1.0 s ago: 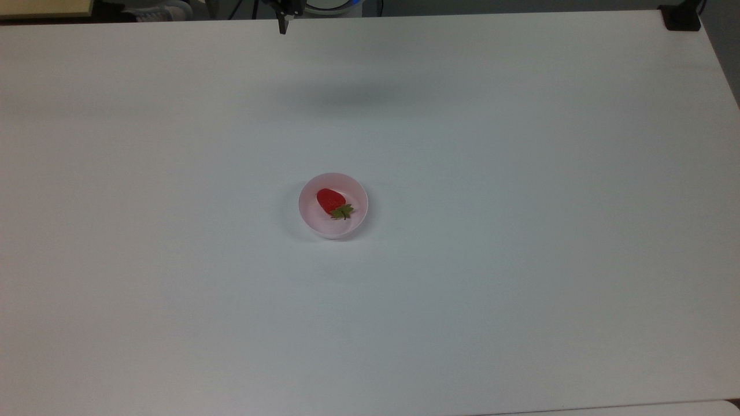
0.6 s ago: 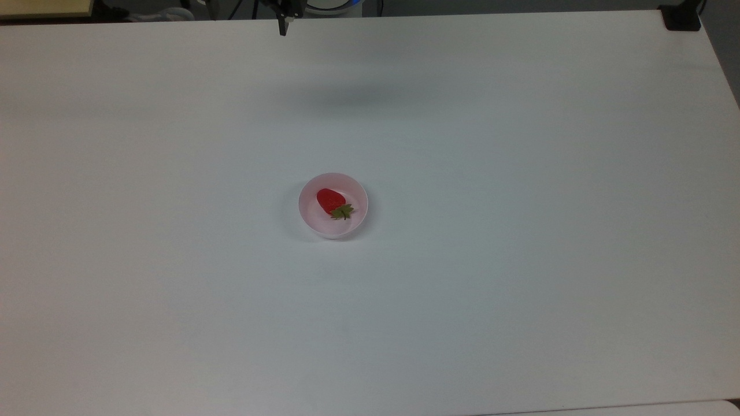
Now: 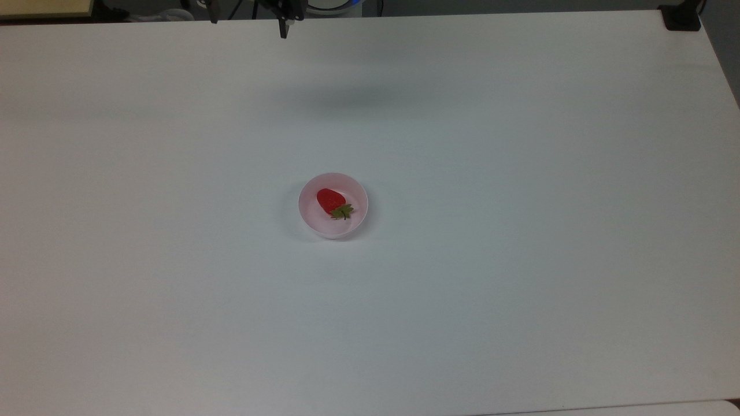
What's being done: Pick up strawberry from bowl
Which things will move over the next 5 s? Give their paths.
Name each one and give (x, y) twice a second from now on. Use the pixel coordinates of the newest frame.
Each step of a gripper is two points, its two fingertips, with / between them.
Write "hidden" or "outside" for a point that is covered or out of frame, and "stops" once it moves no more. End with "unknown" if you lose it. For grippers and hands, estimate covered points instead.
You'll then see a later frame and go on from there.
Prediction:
red toy strawberry: (334, 203) (334, 203) (334, 203) (334, 203) (334, 203) (334, 203) (333, 201) (316, 189) (241, 182) (173, 190) (164, 191)
gripper: (219, 22)/(281, 35) (259, 88)/(321, 95) (297, 163)/(351, 163) (306, 197)/(347, 187) (323, 217)/(357, 206) (328, 217)/(355, 208) (324, 217)/(345, 210) (310, 198)/(330, 193) (224, 188)/(248, 187) (152, 196)/(194, 198) (155, 157)/(215, 167)

